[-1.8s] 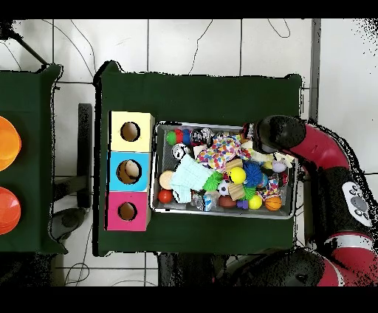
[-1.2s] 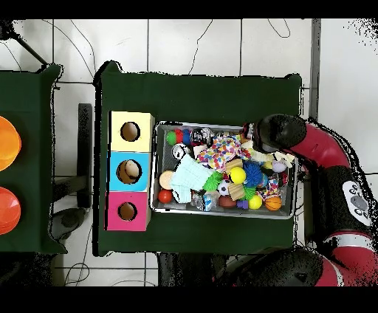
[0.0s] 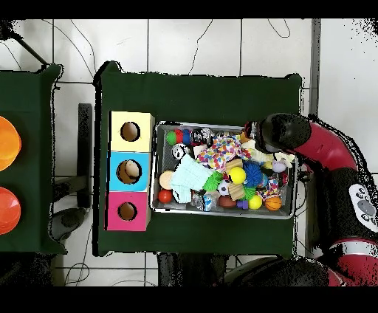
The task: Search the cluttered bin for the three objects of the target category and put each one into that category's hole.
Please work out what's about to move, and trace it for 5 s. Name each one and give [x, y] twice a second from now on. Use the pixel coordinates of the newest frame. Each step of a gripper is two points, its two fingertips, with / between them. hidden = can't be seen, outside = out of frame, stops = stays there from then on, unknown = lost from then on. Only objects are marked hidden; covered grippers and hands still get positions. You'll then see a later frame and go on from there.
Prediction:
gripper: [250, 131]/[261, 131] [250, 130]/[262, 131] [250, 130]/[262, 131] [250, 128]/[262, 129] [249, 127]/[261, 128] [248, 129]/[259, 130] [243, 136]/[255, 136] [243, 139]/[254, 140] stops

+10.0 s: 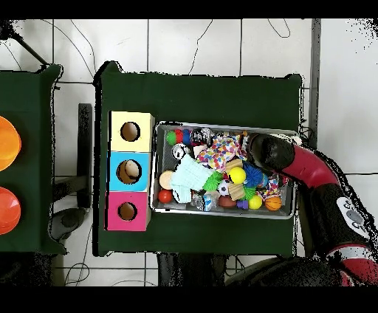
yellow-orange toy animal: [245, 138] [245, 138] [245, 138] [245, 137] [247, 136] [250, 133] [252, 131] [249, 135] [250, 135] stops
gripper: [248, 140]/[248, 140] [248, 140]/[248, 140] [249, 140]/[249, 140] [249, 139]/[249, 139] [252, 139]/[252, 139] [259, 135]/[259, 135] [261, 134]/[261, 134] [257, 139]/[257, 139] [259, 137]/[259, 137] [259, 137]/[259, 137] [259, 134]/[259, 134]

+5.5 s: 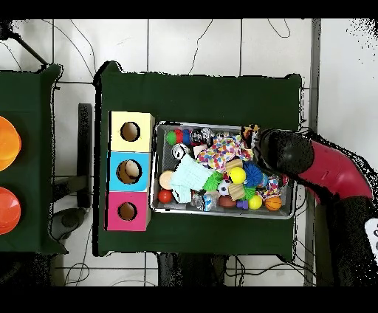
yellow-orange toy animal: [250, 132] [251, 132] [252, 131] [254, 131] [253, 135] [257, 142] [259, 144] [259, 144] [261, 142] [261, 139] [261, 139]
gripper: [260, 135]/[260, 135] [261, 136]/[261, 136] [263, 135]/[263, 135] [265, 135]/[265, 135] [263, 138]/[263, 138] [267, 146]/[267, 146] [268, 147]/[268, 147] [268, 147]/[268, 147] [272, 145]/[272, 145] [271, 142]/[271, 142] [270, 141]/[270, 141]

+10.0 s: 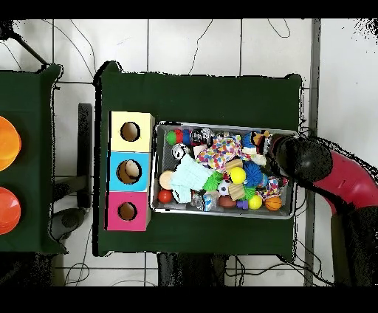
yellow-orange toy animal: [261, 139] [259, 137] [255, 142] [255, 146] [256, 145] [256, 145] [256, 145] [257, 145] [245, 139] [242, 136] [242, 136]
gripper: [270, 141]/[270, 141] [269, 140]/[269, 140] [264, 145]/[264, 145] [264, 148]/[264, 148] [265, 148]/[265, 148] [265, 148]/[265, 148] [265, 148]/[265, 148] [266, 148]/[266, 148] [260, 147]/[271, 148] [262, 145]/[273, 146] [262, 144]/[274, 145]

